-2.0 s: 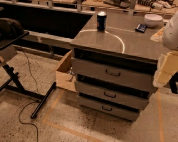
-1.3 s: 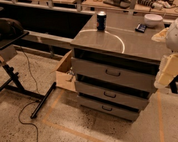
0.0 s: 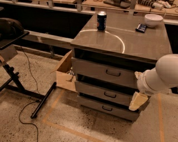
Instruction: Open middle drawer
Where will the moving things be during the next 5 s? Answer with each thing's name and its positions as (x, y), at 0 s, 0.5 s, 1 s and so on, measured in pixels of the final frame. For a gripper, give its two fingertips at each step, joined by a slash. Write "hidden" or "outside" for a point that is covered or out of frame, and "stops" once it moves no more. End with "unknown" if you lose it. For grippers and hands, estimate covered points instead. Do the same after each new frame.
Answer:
robot gripper: (135, 73)/(131, 109) (132, 78)/(128, 113) (130, 81)/(126, 115) (130, 86)/(126, 118) (127, 90)/(125, 120) (126, 90)/(124, 119) (125, 90)/(123, 117) (123, 91)/(120, 116) (120, 89)/(118, 114) (119, 88)/(115, 112) (117, 90)/(114, 110)

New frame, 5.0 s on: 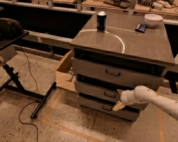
gray drawer with black handle: (111, 94) (111, 94) (111, 94) (111, 94) (110, 94) (110, 95) (109, 98) stops
robot gripper: (117, 90)/(114, 110) (116, 91)/(113, 111) (117, 88)/(113, 113) (115, 90)/(112, 109) (115, 90)/(112, 102) (114, 93)/(112, 100) (113, 98)/(112, 103) (115, 101)/(114, 104) (121, 96)/(120, 110) (123, 92)/(122, 112) (120, 97)/(119, 103)

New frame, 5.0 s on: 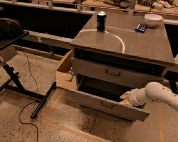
gray drawer with black handle: (109, 98) (109, 98) (109, 98) (109, 98) (109, 98) (109, 98) (109, 98) (109, 99) (108, 101) (108, 102) (108, 104)
robot gripper: (120, 97)/(119, 103) (118, 97)/(118, 99) (116, 95)/(116, 97) (115, 95)/(115, 97) (115, 96)/(114, 98) (114, 97)/(114, 99) (114, 98)/(113, 100) (115, 101)/(115, 103) (117, 106)/(117, 108) (118, 107)/(118, 109) (118, 110)/(119, 113)

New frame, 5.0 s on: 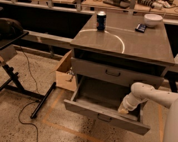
gray drawer with black handle: (108, 104) (107, 104) (107, 105) (107, 105) (107, 105) (107, 105) (107, 105) (107, 105) (107, 106) (106, 109) (105, 111)
robot gripper: (118, 110)/(119, 113) (121, 114)/(122, 116) (123, 117)/(124, 120) (119, 113)/(120, 116) (116, 110)/(117, 112) (113, 108)/(114, 111) (113, 109)/(113, 112) (116, 113)/(117, 116) (118, 118)/(119, 120) (119, 123)/(120, 126) (120, 129)/(122, 132)

